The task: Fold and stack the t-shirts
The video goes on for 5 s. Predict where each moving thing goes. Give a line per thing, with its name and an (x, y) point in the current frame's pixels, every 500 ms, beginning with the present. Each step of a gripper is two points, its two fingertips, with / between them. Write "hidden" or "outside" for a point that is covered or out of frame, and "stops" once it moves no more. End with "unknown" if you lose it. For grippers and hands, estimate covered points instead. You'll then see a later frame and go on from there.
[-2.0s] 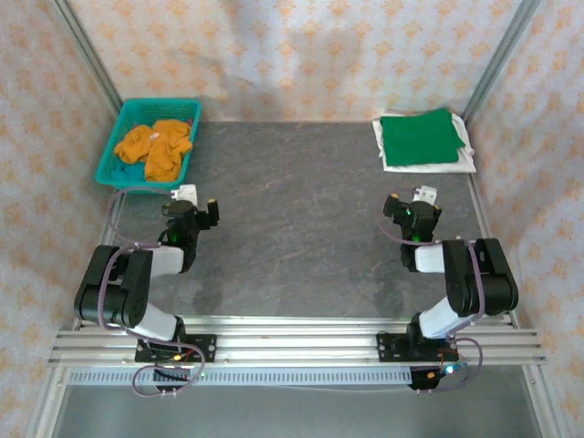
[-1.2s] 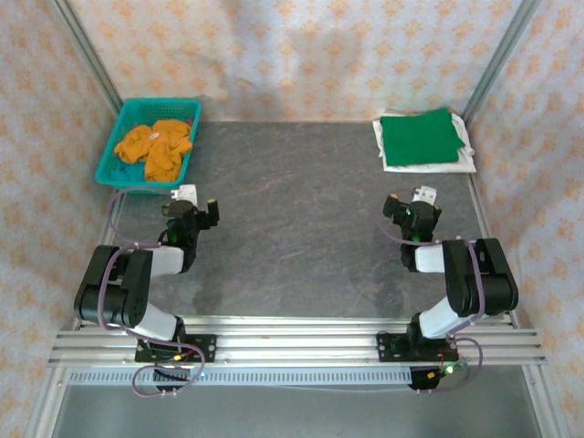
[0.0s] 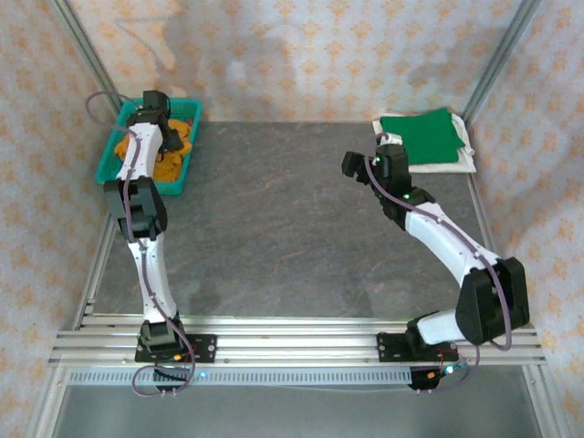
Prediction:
orange t-shirt: (157, 148) (157, 148) (157, 148) (158, 140) (161, 119) (164, 99) (200, 140) (236, 181) (265, 214) stops
robot's left gripper: (144, 152)/(169, 146) (150, 152)/(150, 152) (103, 80)/(118, 73) (137, 164)/(166, 155) (144, 143)/(144, 143) (142, 58)/(142, 58) (174, 73)/(174, 73) (237, 98)/(239, 98) (210, 166)/(229, 165) (200, 208)/(218, 205) (200, 213)/(217, 209)
robot's right gripper: (351, 157)/(380, 163) (358, 161)/(388, 167) (354, 154)/(383, 161) (350, 157)/(378, 164) (349, 157)/(377, 164) (347, 152)/(375, 160) (363, 140)/(392, 149) (367, 143)/(396, 153) (304, 213)/(331, 206) (260, 289)/(276, 270) (272, 287)/(272, 286)

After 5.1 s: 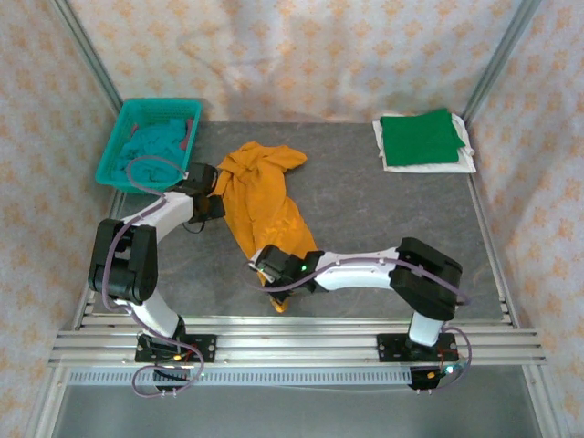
orange t-shirt: (265, 214) (269, 214) (308, 214) (315, 217) (312, 219) (301, 226) (298, 232) stops
robot's left gripper: (200, 213)/(216, 210) (200, 214)/(200, 214) (199, 215)/(199, 215) (224, 207)/(242, 206) (225, 209)/(226, 209) (212, 251)/(212, 251) (193, 230)/(210, 225) (227, 196)/(245, 200) (239, 196)/(239, 196) (219, 167)/(219, 167) (234, 152)/(234, 152)
robot's right gripper: (272, 284)/(272, 284) (302, 225)/(302, 225) (401, 205)/(401, 205) (370, 201)/(384, 208) (361, 200)/(376, 206) (360, 198)/(375, 204) (362, 185)/(376, 191) (346, 196)/(360, 201) (350, 191)/(364, 196) (385, 200)/(398, 210) (383, 212)/(394, 220)

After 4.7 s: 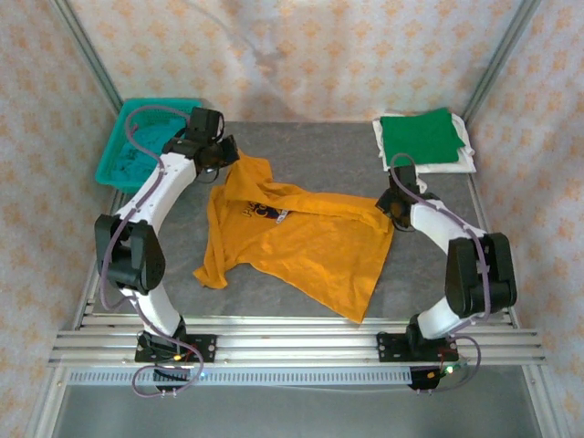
orange t-shirt: (296, 235) (296, 235) (294, 237) (288, 240) (287, 233) (286, 223) (285, 214) (287, 212) (293, 209) stops
robot's left gripper: (230, 155)/(230, 155) (231, 161)/(231, 161) (219, 165)/(220, 165) (190, 178)/(190, 178) (191, 127)/(191, 127) (192, 95)/(208, 89) (226, 169)/(237, 167) (200, 200)/(213, 197) (188, 216)/(197, 212) (195, 212)/(202, 209) (191, 219)/(201, 213)
robot's right gripper: (386, 204)/(399, 213) (381, 216)/(392, 224) (382, 226)/(383, 227) (389, 217)/(389, 217) (387, 153)/(387, 153) (377, 100)/(385, 106) (354, 175)/(354, 175) (358, 189)/(358, 189) (365, 184)/(365, 184) stops

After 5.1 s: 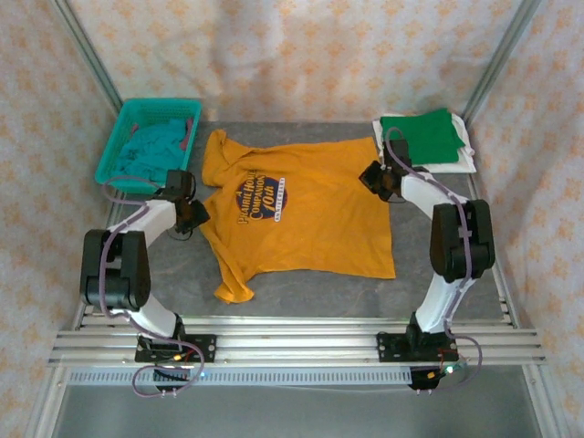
orange t-shirt: (294, 209) (292, 210) (285, 212) (282, 216) (281, 217) (294, 209) (304, 193) stops
robot's left gripper: (192, 223)/(202, 217) (200, 220)/(200, 220) (181, 240)/(181, 240) (181, 212)/(188, 208) (230, 186)/(235, 184) (264, 165)/(268, 164) (263, 153)/(268, 151) (233, 173)/(246, 169) (281, 265)/(299, 268) (275, 274)/(293, 276) (279, 270)/(279, 270)
robot's right gripper: (366, 182)/(366, 182) (372, 185)/(372, 185) (375, 191)/(375, 191) (361, 172)/(361, 172) (346, 165)/(346, 165) (357, 161)/(357, 161) (361, 145)/(361, 145) (368, 155)/(370, 156) (388, 221)/(392, 225) (390, 212)/(395, 216) (391, 209)/(396, 214)

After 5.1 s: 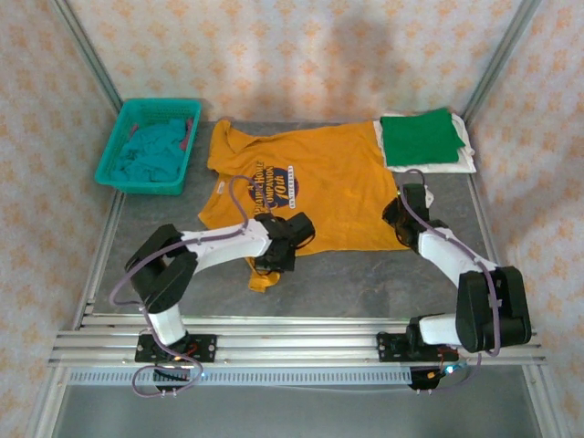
orange t-shirt: (304, 193) (300, 195) (297, 196) (297, 196) (295, 197) (291, 200) (286, 203) (286, 198) (287, 195) stops
robot's left gripper: (275, 266)/(275, 266) (212, 268)/(213, 268) (206, 282)/(206, 282) (201, 280)/(201, 280) (199, 278)/(200, 278) (181, 276)/(181, 276) (181, 261)/(181, 261) (183, 224)/(183, 224) (190, 207)/(190, 207) (194, 194)/(194, 194) (196, 183)/(196, 183)
robot's right gripper: (393, 210)/(398, 214) (409, 231)/(415, 237) (406, 246)/(415, 256) (406, 247)/(411, 254) (397, 244)/(397, 244) (405, 256)/(405, 256) (406, 250)/(406, 251) (401, 230)/(402, 230) (398, 225)/(398, 225) (395, 218)/(395, 218) (393, 206)/(393, 206)

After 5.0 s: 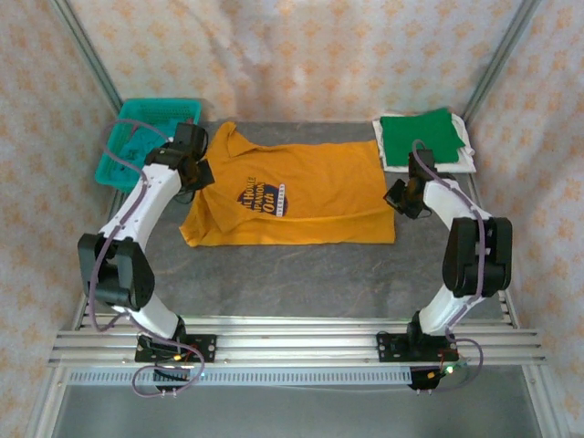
robot's left gripper: (196, 182)/(196, 182) (197, 174)/(212, 170) (210, 221)/(224, 217) (222, 221)/(231, 218) (227, 217)/(230, 216) (228, 215)/(229, 215) (225, 214)/(231, 212) (225, 215)/(232, 213) (229, 220)/(229, 219) (227, 216)/(227, 216) (237, 191)/(238, 191)
robot's right gripper: (393, 205)/(393, 205) (384, 190)/(391, 196) (348, 203)/(358, 206) (343, 185)/(355, 187) stops

